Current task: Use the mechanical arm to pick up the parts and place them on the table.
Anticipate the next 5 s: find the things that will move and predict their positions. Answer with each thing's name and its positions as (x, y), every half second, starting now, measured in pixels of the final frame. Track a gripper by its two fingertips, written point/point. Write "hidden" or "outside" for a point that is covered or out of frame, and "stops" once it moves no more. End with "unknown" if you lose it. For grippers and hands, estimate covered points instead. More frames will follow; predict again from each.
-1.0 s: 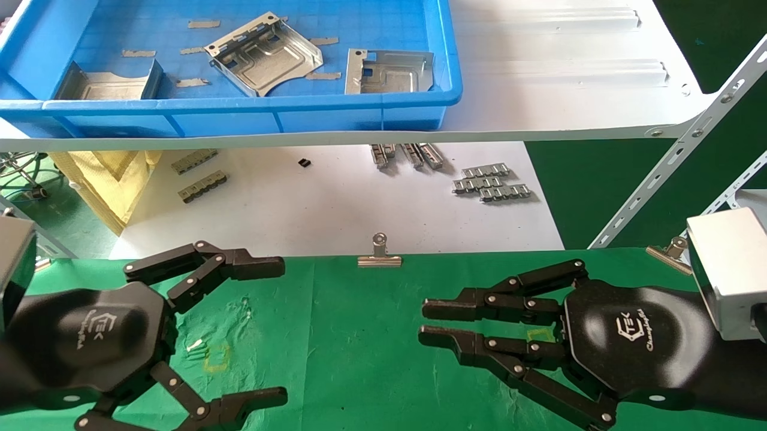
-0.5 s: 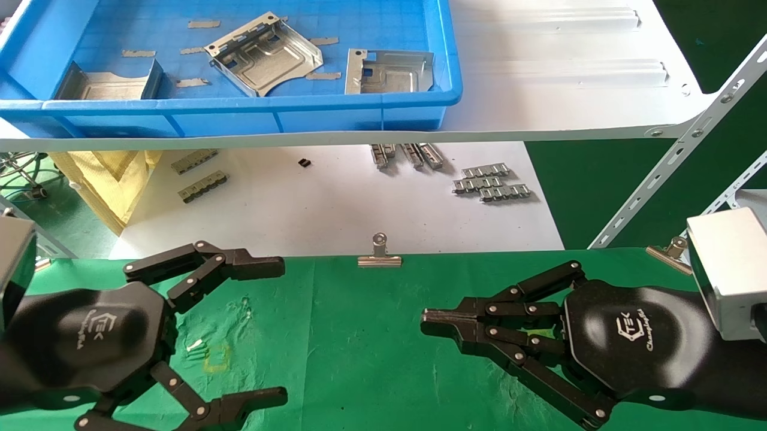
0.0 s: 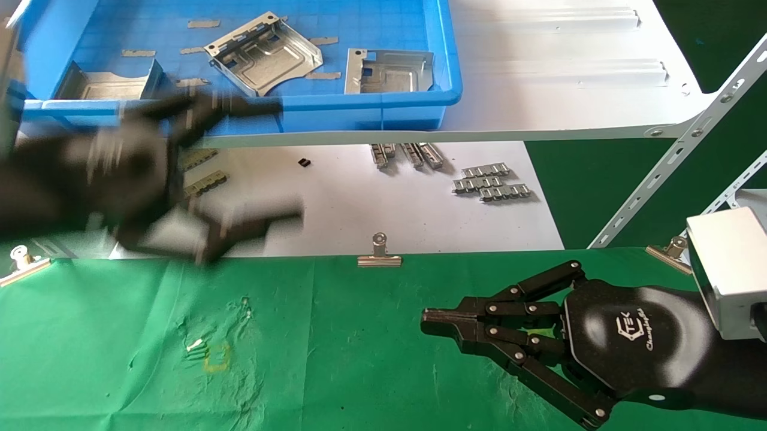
silver square metal bracket: (265, 55) (265, 55) (265, 55) (265, 55) (282, 60) (300, 65) (302, 100) (242, 251) (199, 370) (220, 360) (221, 360)
robot's left gripper: (302, 186)/(282, 109) (282, 21)/outside (270, 49)/(233, 17) (258, 57)/(230, 33) (249, 39)/(236, 28) outside (282, 66)/(279, 54) (222, 279)/(223, 269) (207, 329)/(208, 320) (220, 320)/(221, 306) (236, 287)/(230, 254)
robot's right gripper: (482, 321)/(482, 315) (482, 321)/(482, 315) (482, 321)/(482, 315) (482, 321)/(482, 315) (483, 331)/(483, 306) (492, 357)/(491, 286) (504, 376)/(500, 274) stops

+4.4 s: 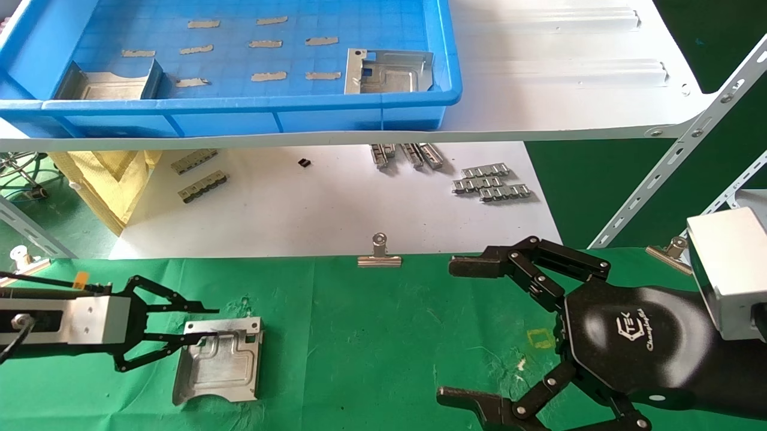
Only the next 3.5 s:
robot's left gripper: (217, 324)/(218, 312) (234, 291)/(231, 262) (237, 291)/(227, 242) (255, 303)/(243, 241) (271, 317)/(261, 246) (281, 344)/(275, 258) (288, 389)/(285, 282) (288, 400)/(287, 288)

